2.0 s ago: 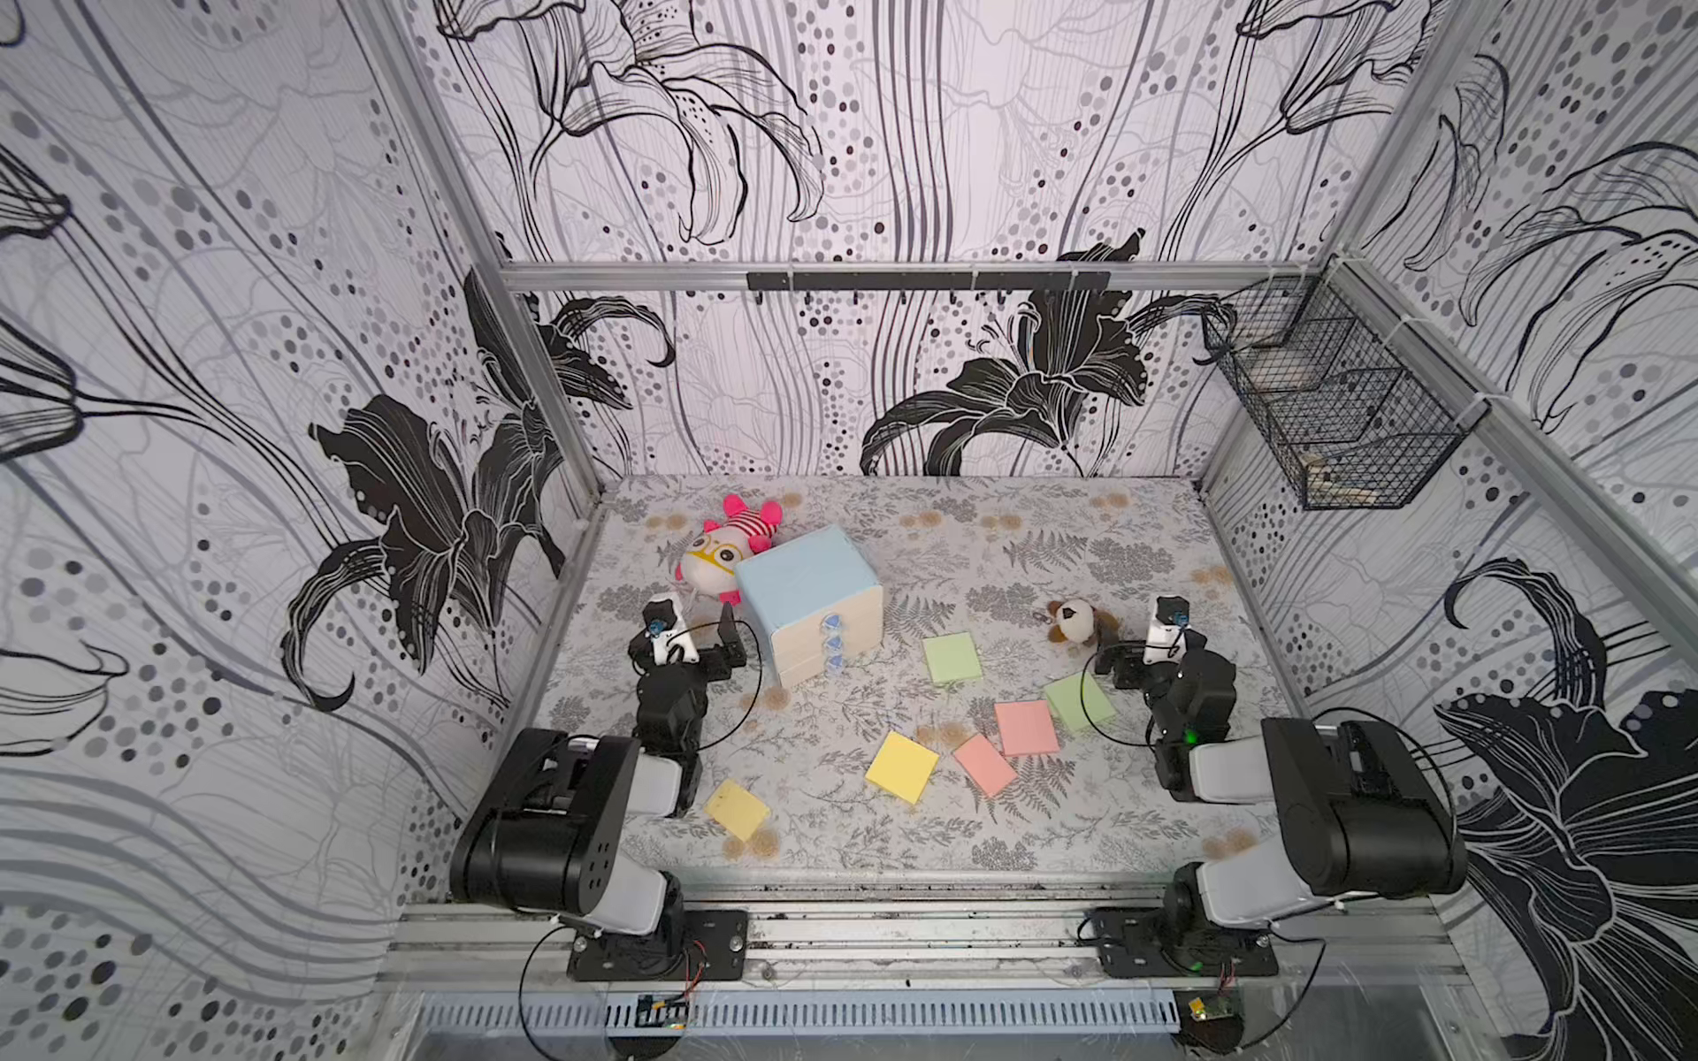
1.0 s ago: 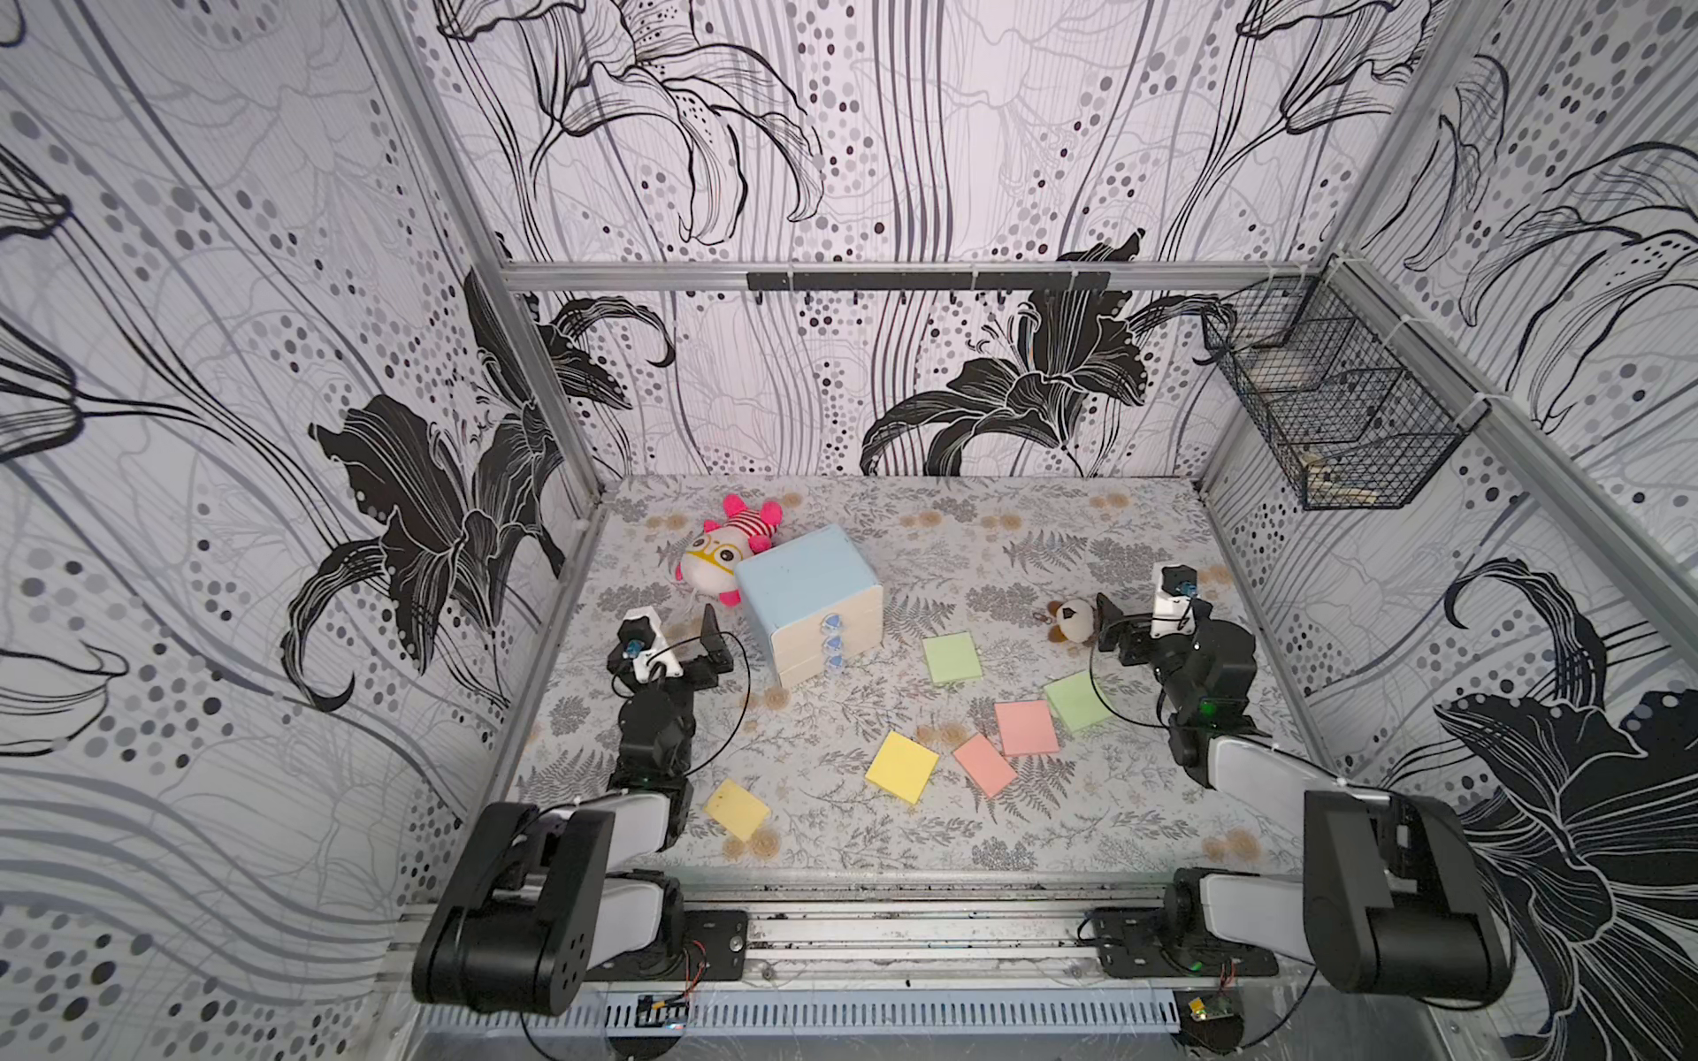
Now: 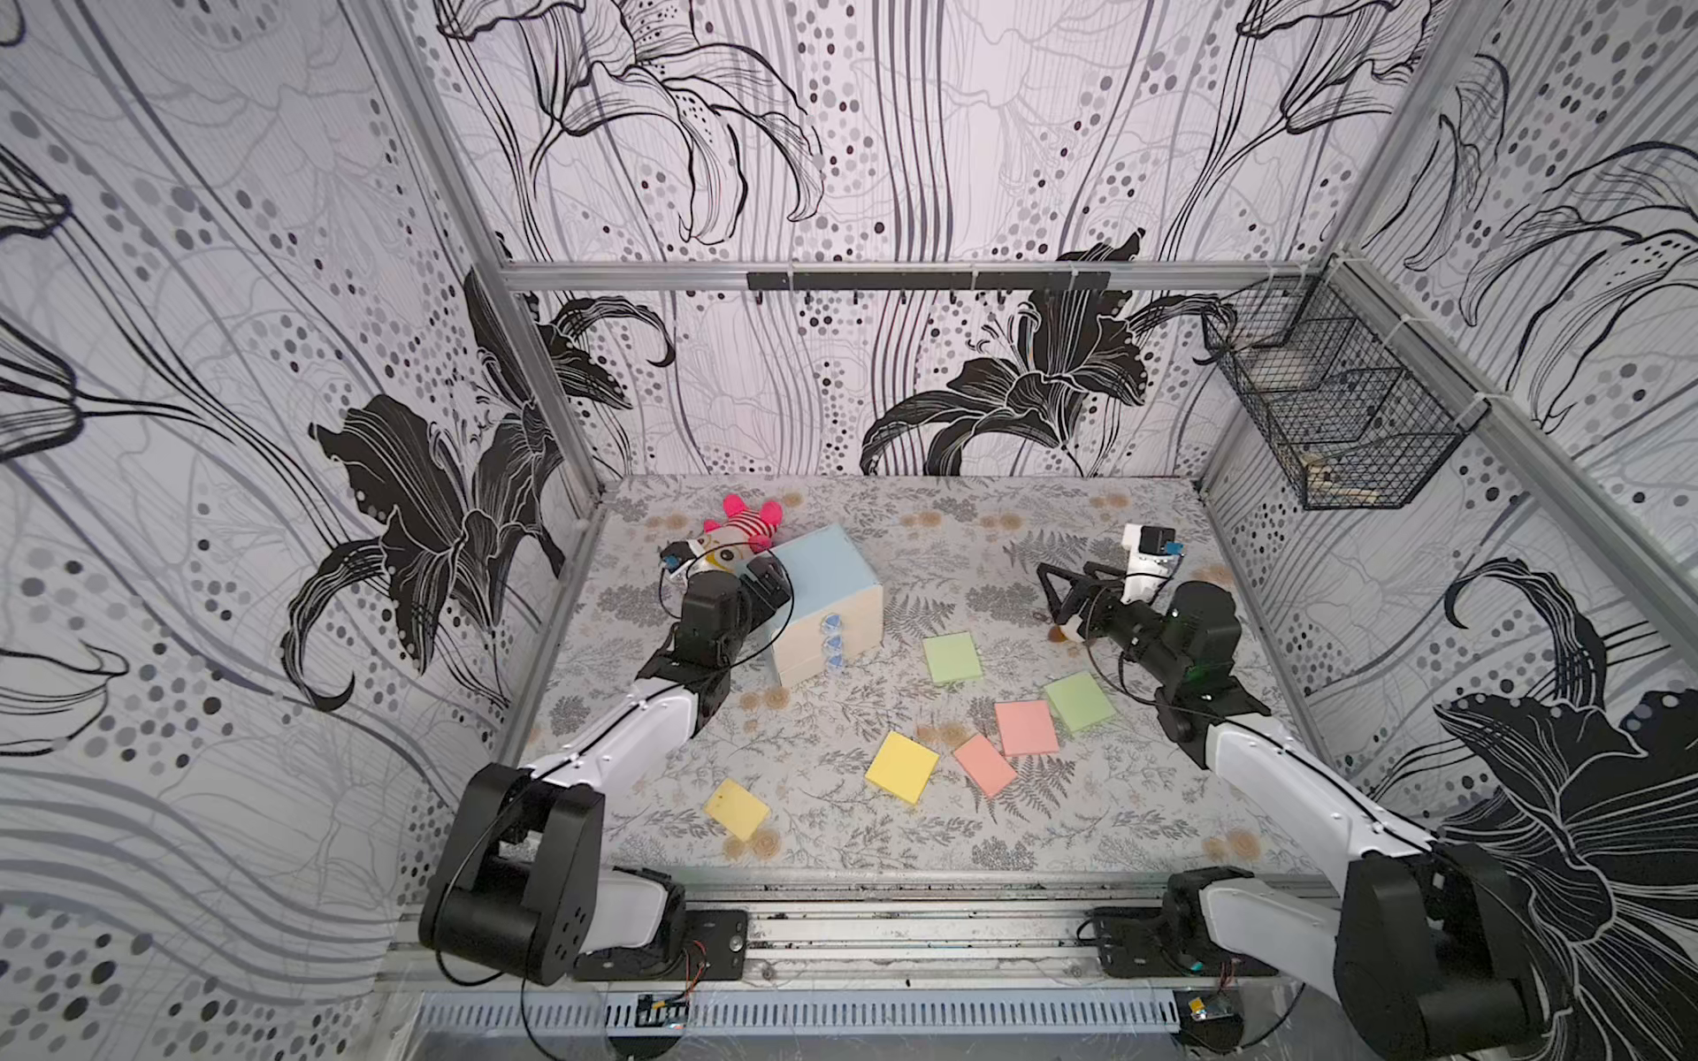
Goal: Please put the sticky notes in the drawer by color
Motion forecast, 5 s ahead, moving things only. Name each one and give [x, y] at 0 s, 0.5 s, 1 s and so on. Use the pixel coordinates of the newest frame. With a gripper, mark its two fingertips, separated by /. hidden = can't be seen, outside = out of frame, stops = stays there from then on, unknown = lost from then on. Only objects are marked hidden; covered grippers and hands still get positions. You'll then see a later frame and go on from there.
blue mini drawer cabinet: [809, 605] [830, 597] [889, 584] [886, 581] [880, 579] [878, 578] stops
cream drawer: [815, 594] [833, 586] [891, 576] [890, 573] [885, 571] stops
robot's left gripper: [730, 599]/[777, 563] [767, 592]/[802, 563] [826, 570]/[858, 543] [821, 572]/[861, 541] [808, 584]/[849, 552] [798, 591]/[842, 559] [798, 591]/[843, 560] [821, 591]/[852, 570] [824, 584]/[852, 564] stops
robot's right gripper: [1038, 569]/[1083, 567] [971, 590]/[1012, 582] [943, 582]/[981, 577] [927, 564]/[954, 563] [911, 533]/[941, 532] [936, 530]/[984, 523] [957, 591]/[1004, 588] [906, 593]/[936, 589] [882, 578]/[907, 575] stops

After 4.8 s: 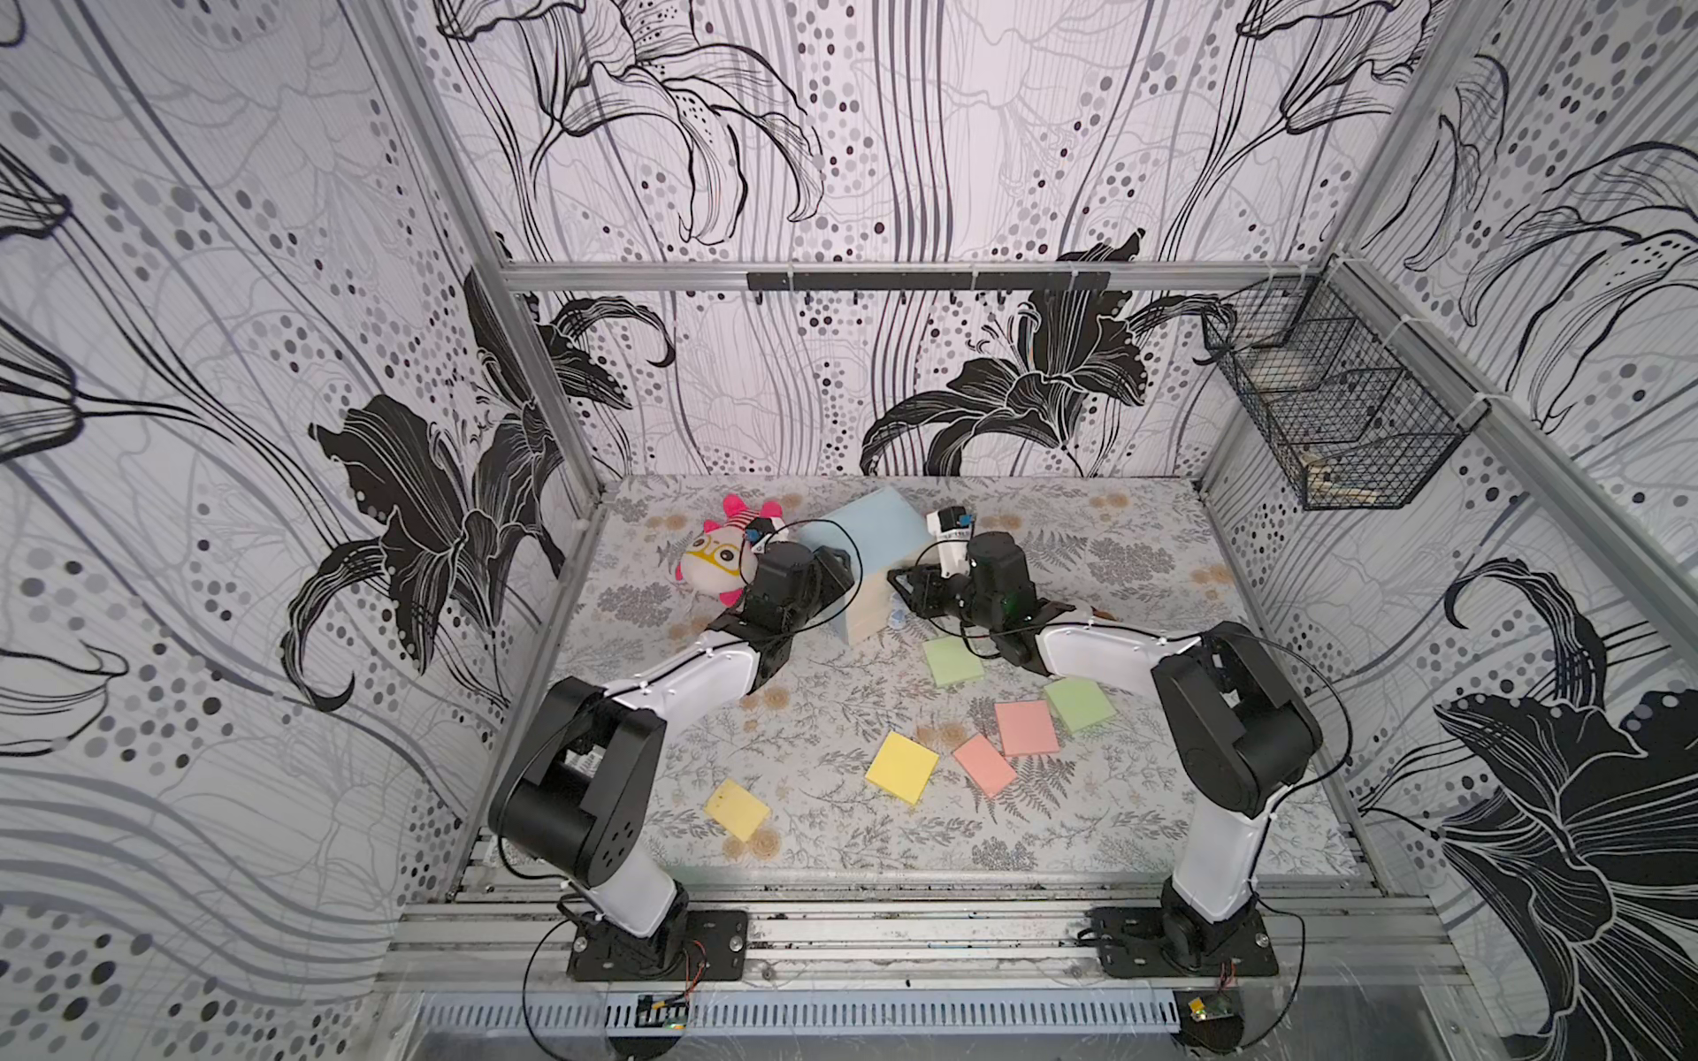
green sticky note pad: [1077, 703] [1077, 703] [1077, 703] [1077, 703] [1077, 703] [1077, 703] [1077, 703] [1071, 708] [1065, 714] [1059, 719] [997, 703]
pink sticky note pad: [1027, 727] [1027, 727] [1027, 727] [1027, 727] [1027, 727] [1027, 727] [1027, 727] [1019, 727] [1011, 727] [1003, 727] [953, 724]
robot's left gripper: [824, 575]/[848, 557] [825, 573]/[849, 555] [825, 573]/[849, 554] [818, 579]/[852, 554] [791, 579]/[844, 555] [767, 618]/[824, 598] [771, 614]/[827, 596] stops
robot's right gripper: [891, 575]/[906, 574] [907, 597]/[922, 596] [917, 614]/[938, 613] [941, 607]/[993, 602] [982, 652]/[1042, 650] [986, 643]/[1027, 646] [1031, 645]/[1076, 659] [1013, 676]/[1056, 686] [1064, 680]/[1124, 706] [1036, 693]/[1085, 723] [964, 704]/[1010, 721]

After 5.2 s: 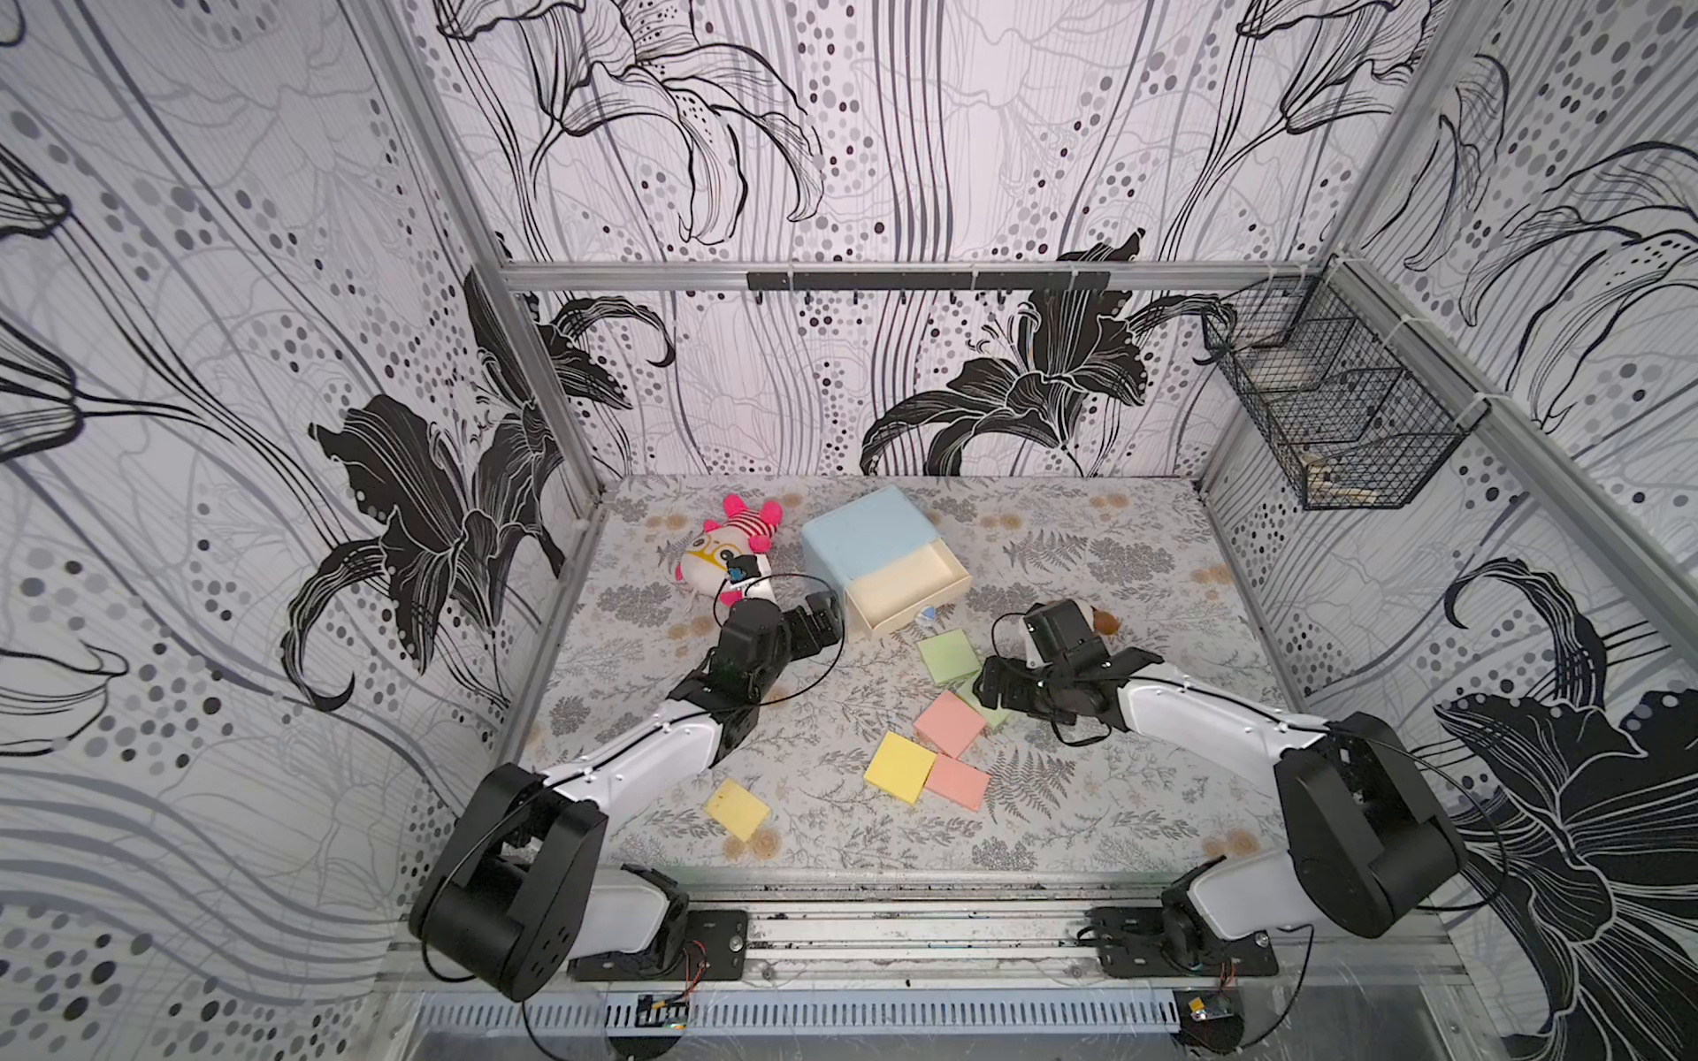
robot's right gripper: [974, 690]/[1027, 701] [960, 678]/[976, 679] [950, 691]/[958, 692] [984, 666]/[996, 667] [993, 665]/[1053, 677] [992, 690]/[1042, 713] [976, 665]/[1030, 680] [965, 674]/[1025, 679] [971, 689]/[1027, 689] [973, 688]/[1025, 689] [980, 677]/[1034, 679]

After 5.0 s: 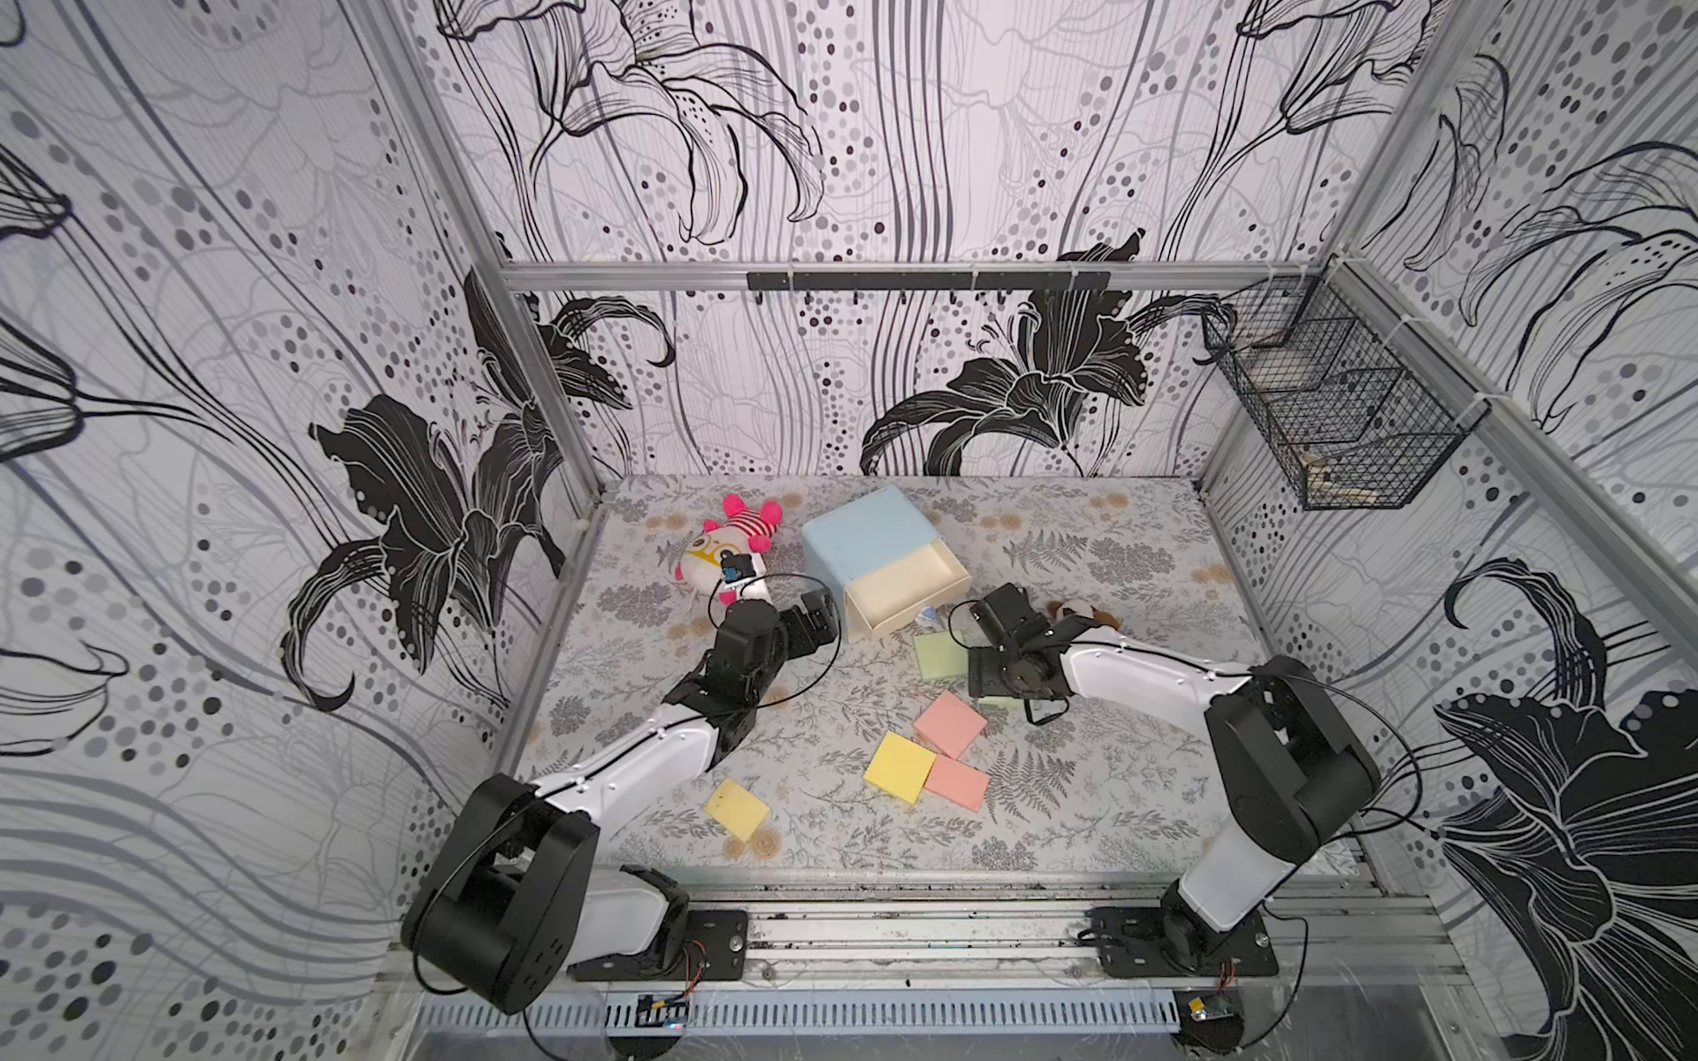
green sticky note pad: [998, 682] hidden hidden [931, 586] [927, 592] [911, 586] [902, 581] stops
robot's left gripper: [775, 610]/[831, 594] [775, 609]/[831, 593] [770, 604]/[827, 588] [765, 611]/[822, 594] [772, 609]/[829, 593] [776, 608]/[833, 593] [775, 605]/[832, 590] [785, 653]/[822, 639] [810, 659]/[839, 646] stops
robot's right gripper: [979, 679]/[1033, 680] [968, 609]/[1025, 609] [907, 542]/[960, 527] [894, 556]/[945, 535] [928, 587]/[976, 571] [927, 588]/[953, 581] [916, 571]/[951, 561] [997, 639]/[1031, 643] [955, 633]/[970, 637] [929, 657]/[940, 659] [959, 654]/[962, 654]

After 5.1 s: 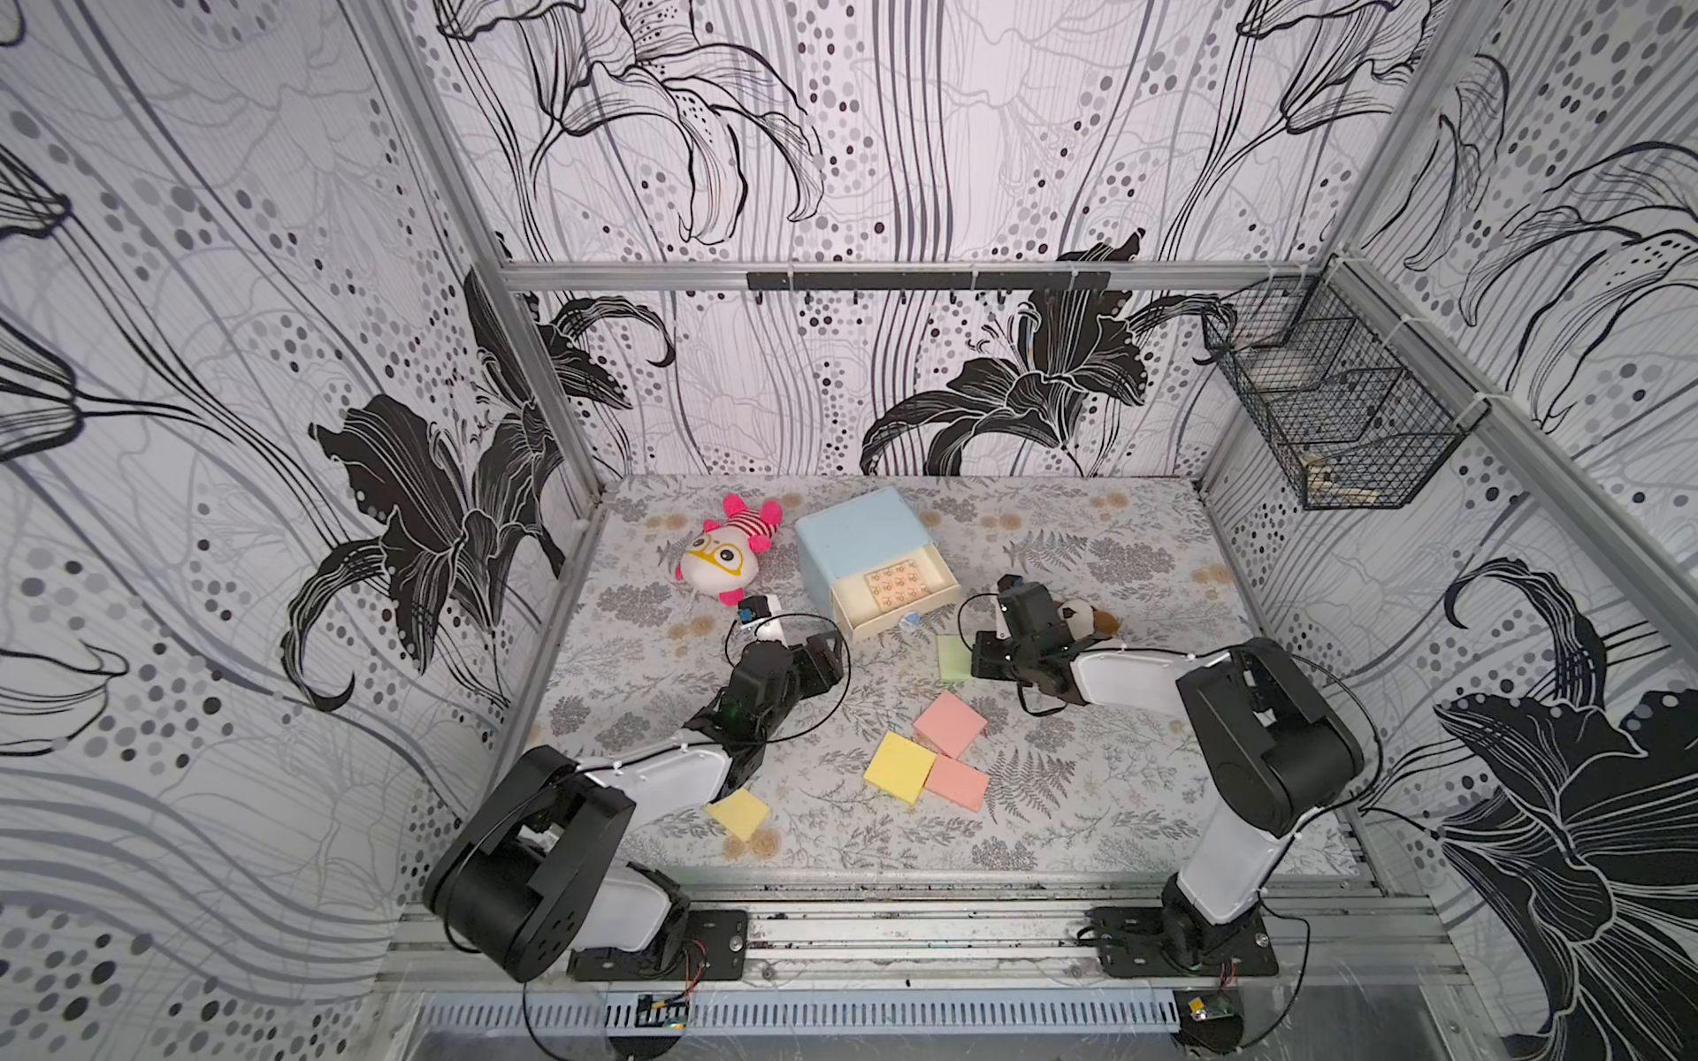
green sticky note pad: [963, 658] [1014, 663] [1014, 663] [1010, 675] [1008, 679] [1009, 680] [1011, 685] [1011, 687] [1011, 687] [1012, 683] [1017, 659]
robot's right gripper: [977, 654]/[981, 654] [1010, 641]/[1048, 644] [977, 630]/[1024, 631] [985, 658]/[1029, 660] [988, 673]/[1036, 671] [984, 682]/[1039, 675] [966, 669]/[1020, 655] [974, 670]/[1020, 656] [973, 670]/[1023, 656] [975, 670]/[1021, 656] [986, 631]/[1034, 624]

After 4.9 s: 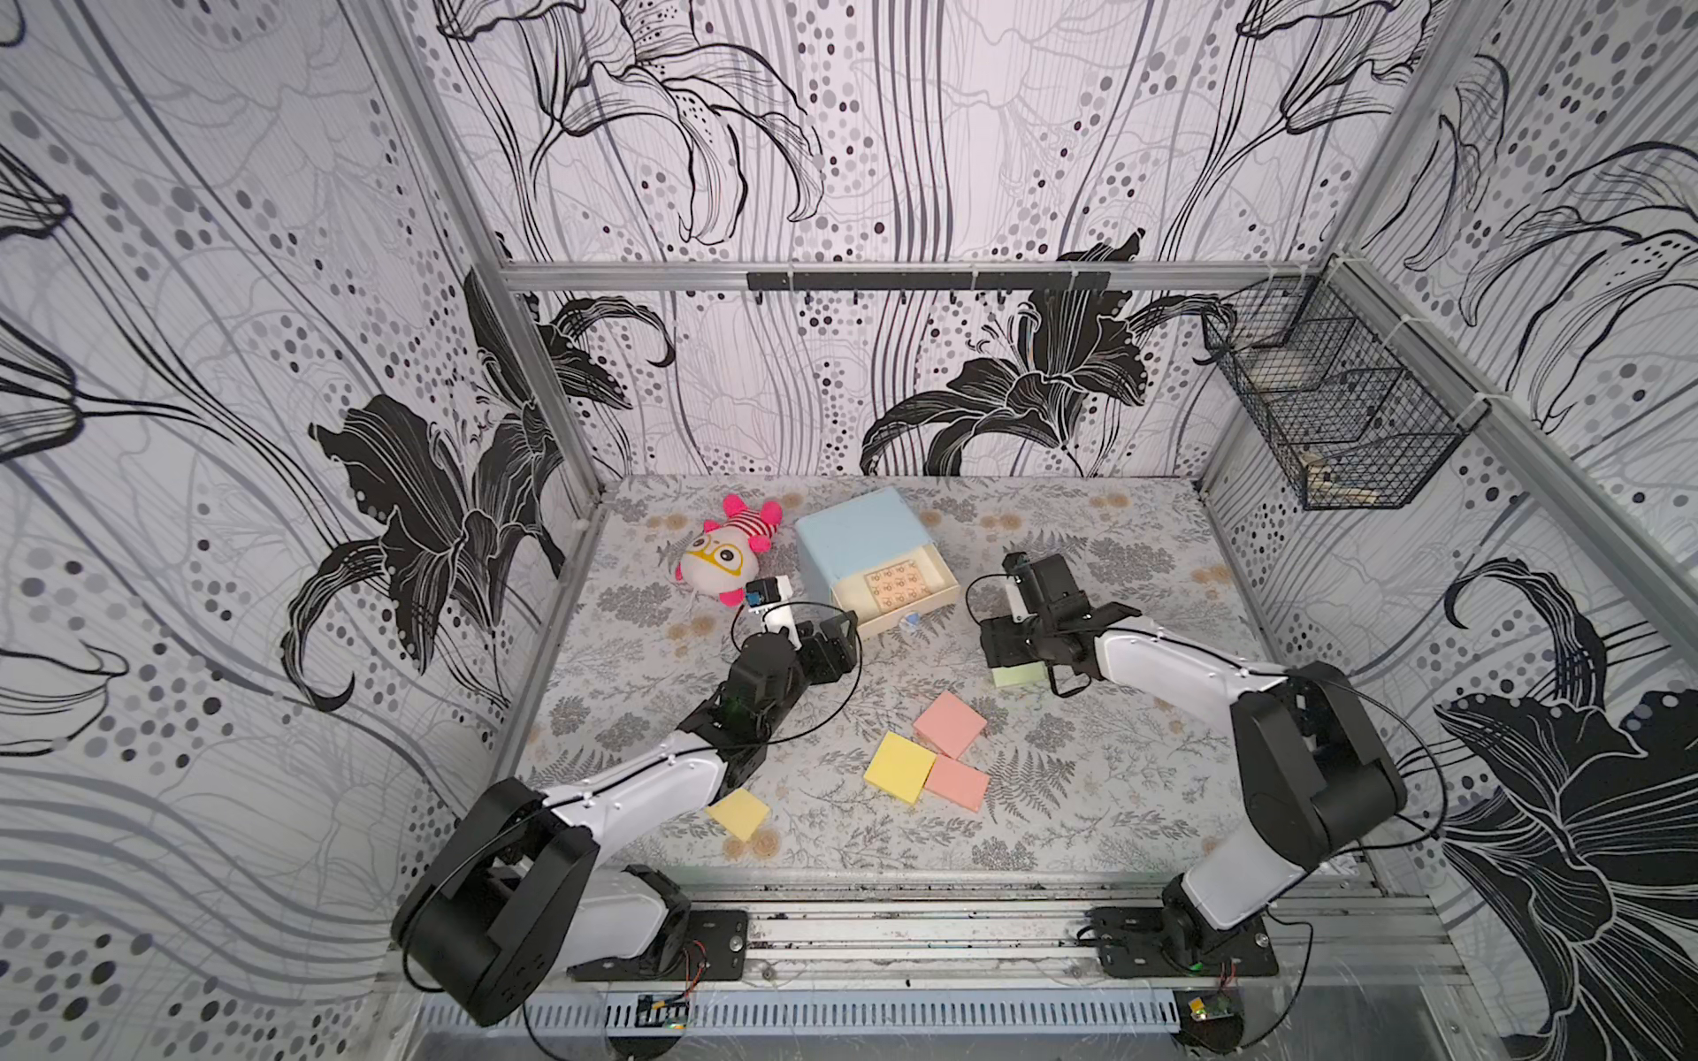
green sticky note pad: [1016, 666] [1019, 634] [1014, 607] [1011, 605] [1008, 602] [1008, 602] [1003, 597] [972, 588] [921, 580] [897, 585] [889, 589]
robot's left gripper: [814, 626]/[857, 618] [877, 618]/[923, 617] [977, 629]/[1000, 633] [983, 630]/[1004, 632] [987, 608]/[1006, 610] [987, 608]/[999, 609] [987, 607]/[991, 607] [945, 605]/[948, 603] [908, 601]/[908, 596] [883, 599]/[882, 594] [875, 609]/[871, 573]
robot's right gripper: [983, 642]/[1031, 633] [987, 605]/[1035, 603] [985, 574]/[1032, 575] [984, 572]/[1029, 573] [983, 569]/[1027, 570] [984, 568]/[1028, 569] [983, 566]/[1029, 567] [996, 550]/[1052, 552] [1017, 549]/[1077, 555] stops

